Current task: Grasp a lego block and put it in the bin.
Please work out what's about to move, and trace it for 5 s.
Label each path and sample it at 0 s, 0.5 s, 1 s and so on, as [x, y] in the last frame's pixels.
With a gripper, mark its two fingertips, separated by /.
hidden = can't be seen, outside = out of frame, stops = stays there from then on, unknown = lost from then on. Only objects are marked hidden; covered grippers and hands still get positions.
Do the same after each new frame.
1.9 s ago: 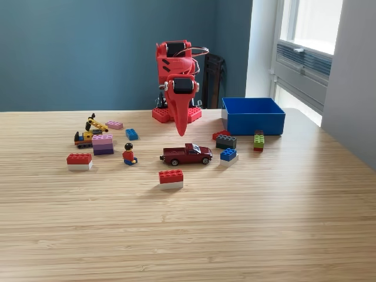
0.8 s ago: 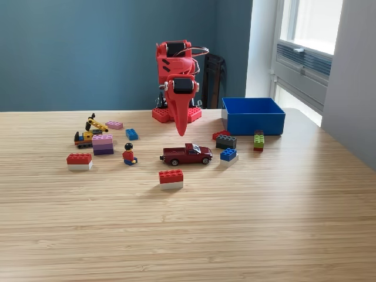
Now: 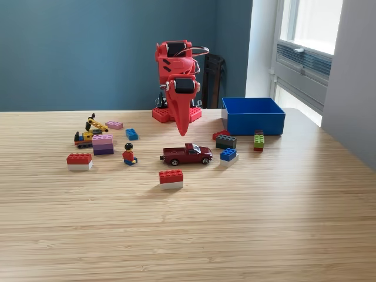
dark red toy pickup truck: [186, 155] [186, 155] [186, 155] [186, 155] [186, 155] [186, 155] [185, 155] [184, 152] [207, 115] [250, 102] [249, 95]
gripper: [183, 136]/[183, 136] [186, 128]/[186, 128] [187, 122]/[187, 120] [185, 128]/[181, 129] [186, 143]/[181, 152] [186, 154]/[181, 166] [187, 159]/[185, 165] [186, 155]/[184, 160] [197, 119]/[196, 123] [244, 107]/[251, 110] [251, 94]/[259, 98]

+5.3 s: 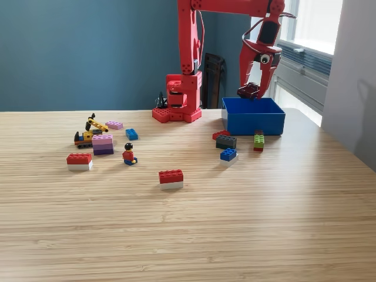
dark red toy pickup truck: [249, 91] [254, 113] hidden hidden hidden hidden hidden hidden hidden hidden hidden
gripper: [246, 95]/[255, 98] [246, 95]/[265, 103] [247, 97]/[249, 98] [214, 103]/[214, 103] [191, 115]/[191, 115] [187, 122]/[187, 122] [182, 124]/[182, 124] [188, 123]/[188, 123] [204, 123]/[204, 123] [217, 111]/[226, 115] [216, 108]/[230, 112]

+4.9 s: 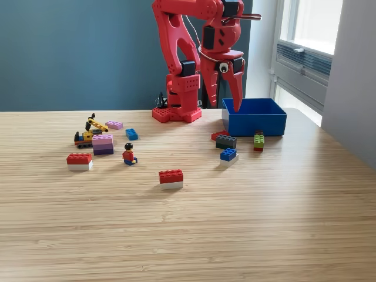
red lego brick: [220, 136] [220, 136] [220, 136] [220, 136] [220, 136] [221, 133] [227, 119] [240, 105] [253, 90] hidden hidden
gripper: [216, 108]/[232, 112] [219, 114]/[231, 117] [226, 127]/[242, 129] [219, 130]/[232, 134] [217, 138]/[229, 142] [217, 141]/[221, 142] [228, 120]/[232, 121] [246, 98]/[250, 99] [252, 92]/[257, 93] [251, 94]/[258, 95] [230, 102]/[230, 102]

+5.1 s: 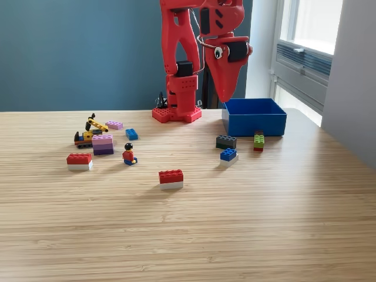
gripper: [226, 102]/[226, 102] [225, 103]/[225, 103] [225, 107]/[225, 107] [219, 109]/[219, 109] [191, 116]/[191, 116] [164, 117]/[164, 117] [129, 128]/[129, 128] [137, 134]/[137, 134] [137, 134]/[133, 135] [138, 126]/[131, 127] [129, 128]/[121, 129]

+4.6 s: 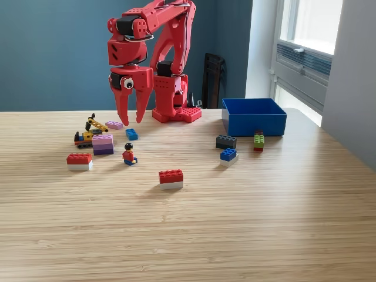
light blue lego brick: [132, 135] [132, 135] [135, 134] [138, 134] [141, 134] [141, 134] [141, 133] [141, 133] [148, 121] [217, 103] [248, 92]
gripper: [137, 125]/[129, 126] [128, 131]/[119, 132] [132, 136]/[121, 137] [141, 123]/[128, 125] [141, 127]/[122, 130] [153, 136]/[136, 143] [154, 138]/[150, 140] [153, 138]/[148, 140] [158, 125]/[154, 127] [227, 105]/[227, 107] [256, 91]/[259, 92]

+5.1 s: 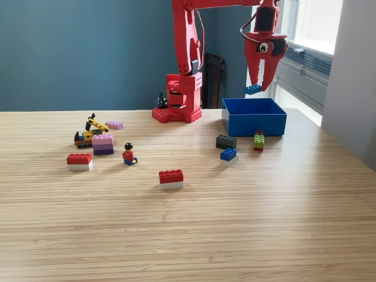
gripper: [258, 89]/[261, 91] [258, 89]/[271, 93] [254, 92]/[255, 92] [215, 99]/[215, 99] [214, 99]/[214, 100] [216, 104]/[216, 104] [204, 110]/[204, 110] [154, 117]/[154, 117] [125, 116]/[124, 116] [104, 121]/[104, 121] [94, 122]/[91, 123]

